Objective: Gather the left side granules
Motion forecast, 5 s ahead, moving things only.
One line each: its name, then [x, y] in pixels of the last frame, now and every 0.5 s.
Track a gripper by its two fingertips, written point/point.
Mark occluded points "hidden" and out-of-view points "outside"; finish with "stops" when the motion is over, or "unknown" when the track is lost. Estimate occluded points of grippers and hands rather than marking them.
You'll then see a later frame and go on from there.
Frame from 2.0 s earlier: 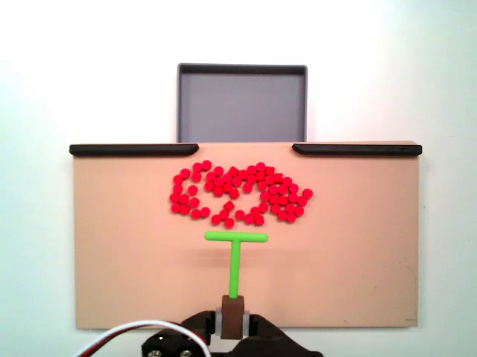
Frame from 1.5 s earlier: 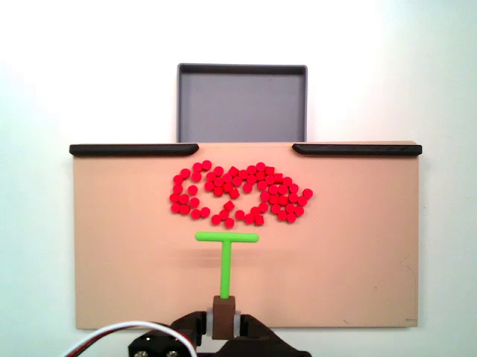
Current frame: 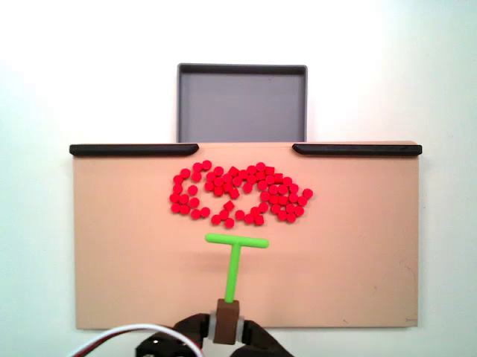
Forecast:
green T-shaped pusher with brown handle: [233, 285] [189, 289] [171, 292] [174, 292] [174, 293] [165, 296] [162, 302] [155, 306] [151, 302] [147, 292] [145, 284]
black robot gripper: [213, 314]/[241, 319] [171, 319]/[200, 321] [151, 322]/[181, 327] [153, 321]/[182, 327] [150, 320]/[178, 328] [138, 321]/[165, 333] [133, 324]/[158, 338] [126, 327]/[151, 342] [120, 323]/[145, 338] [116, 314]/[141, 329] [113, 303]/[136, 320]

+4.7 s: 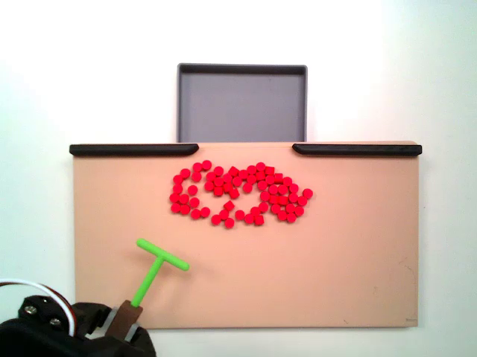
green T-shaped pusher with brown handle: [145, 289] [145, 281] [142, 264] [138, 256] [131, 256] [124, 251] [123, 250] [121, 241] [120, 231] [121, 227] [122, 223]
black robot gripper: [114, 311]/[139, 326] [112, 298]/[134, 317] [108, 278]/[128, 298] [104, 267]/[121, 288] [96, 265]/[111, 287] [87, 257]/[100, 281] [86, 253]/[97, 278] [84, 242]/[94, 266] [83, 231]/[91, 255] [84, 224]/[91, 248] [86, 218]/[91, 242]

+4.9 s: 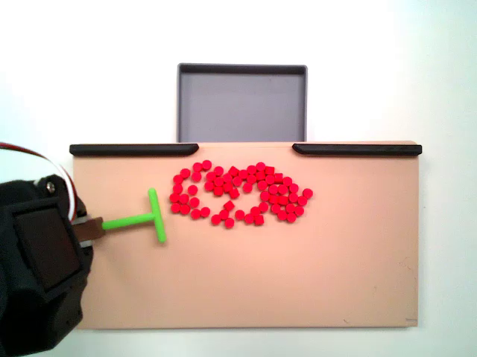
green T-shaped pusher with brown handle: [121, 223] [124, 223] [126, 222] [129, 222] [131, 219] [131, 219] [135, 217] [144, 214] [151, 212] [154, 211] [158, 210]
black robot gripper: [85, 219]/[90, 242] [88, 218]/[93, 241] [91, 217]/[96, 240] [95, 216]/[98, 239] [97, 213]/[101, 236] [97, 213]/[101, 236] [101, 211]/[104, 234] [110, 208]/[113, 231] [116, 206]/[119, 229] [119, 205]/[123, 228] [123, 203]/[127, 226]

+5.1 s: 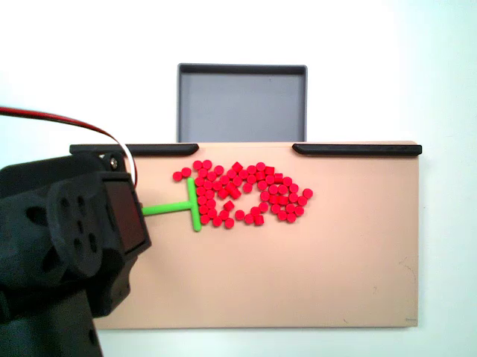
green T-shaped pusher with brown handle: [159, 210] [162, 212] [163, 215] [157, 219] [165, 228] [174, 238] [198, 244] [231, 247] [238, 248] stops
black robot gripper: [124, 203]/[127, 226] [127, 206]/[131, 229] [129, 209]/[133, 232] [119, 215]/[124, 238] [133, 236]/[147, 254] [147, 258]/[170, 269] [177, 273]/[205, 279] [215, 277]/[244, 280] [223, 279]/[252, 281] stops

